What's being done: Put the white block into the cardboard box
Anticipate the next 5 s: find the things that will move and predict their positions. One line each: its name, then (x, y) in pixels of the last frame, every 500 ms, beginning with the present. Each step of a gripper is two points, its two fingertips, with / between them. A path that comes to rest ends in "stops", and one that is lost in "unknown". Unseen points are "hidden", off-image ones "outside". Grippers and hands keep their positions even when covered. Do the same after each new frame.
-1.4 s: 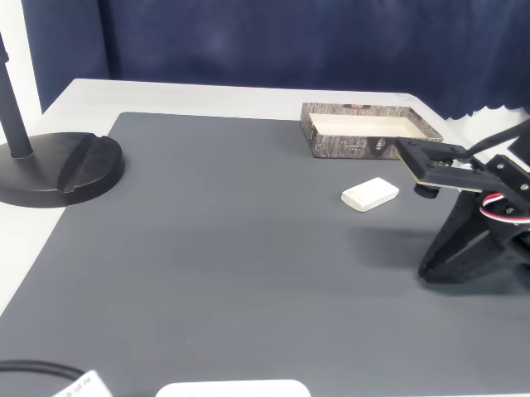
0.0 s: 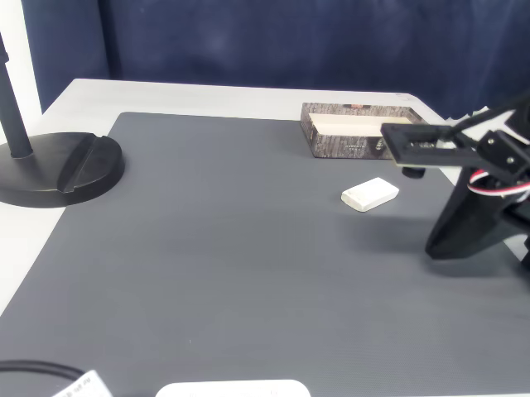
black robot gripper: (432, 256)/(427, 250) (417, 200)/(412, 194) (407, 191)/(404, 186) (395, 184)/(391, 180) (383, 177)/(377, 173) (380, 176)/(367, 169) (392, 183)/(363, 167) (404, 190)/(358, 166) (411, 195)/(355, 166) (412, 198)/(355, 168) (412, 200)/(355, 170)

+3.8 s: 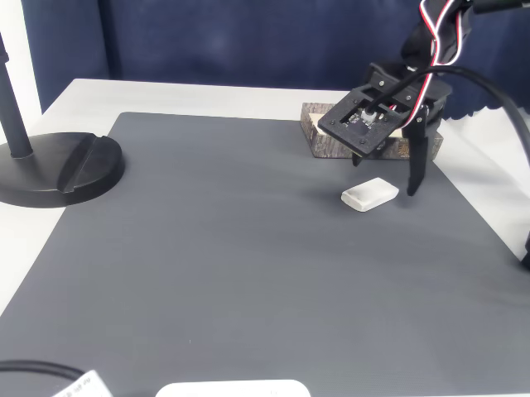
white block: (369, 194) (369, 194) (369, 194) (369, 194) (369, 194) (369, 194) (369, 194) (369, 194) (370, 193) (370, 191) (371, 168)
black robot gripper: (411, 194)/(355, 165) (411, 197)/(355, 167) (412, 199)/(355, 169) (410, 202)/(353, 172) (406, 205)/(349, 174) (402, 207)/(346, 176) (394, 206)/(348, 178) (387, 205)/(349, 180) (384, 203)/(353, 180) (382, 200)/(359, 180) (381, 177)/(364, 159)

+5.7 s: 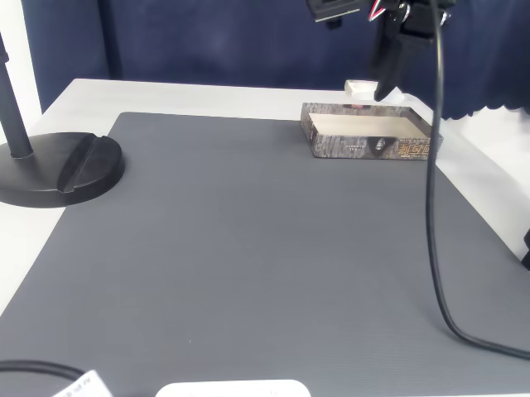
white block: (373, 91) (369, 102) (365, 114) (363, 120) (360, 126) (358, 131) (357, 133) stops
black robot gripper: (378, 100)/(369, 85) (372, 111)/(366, 96) (367, 121)/(363, 107) (364, 127)/(360, 113) (363, 132)/(357, 118) (361, 137)/(355, 123) (362, 127)/(354, 109) (364, 113)/(352, 90) (366, 99)/(351, 71) (373, 77)/(358, 46) (378, 84)/(366, 61)

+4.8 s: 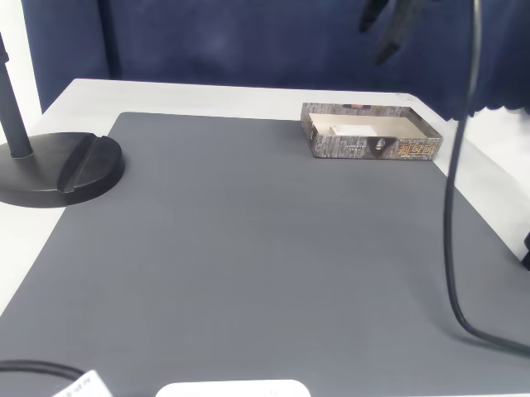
black robot gripper: (378, 63)/(363, 31) (378, 115)/(372, 108) (455, 189)/(447, 182) (448, 220)/(441, 213) (441, 251)/(434, 244) (435, 271)/(428, 264) (430, 273)/(423, 266) (426, 275)/(418, 268) stops

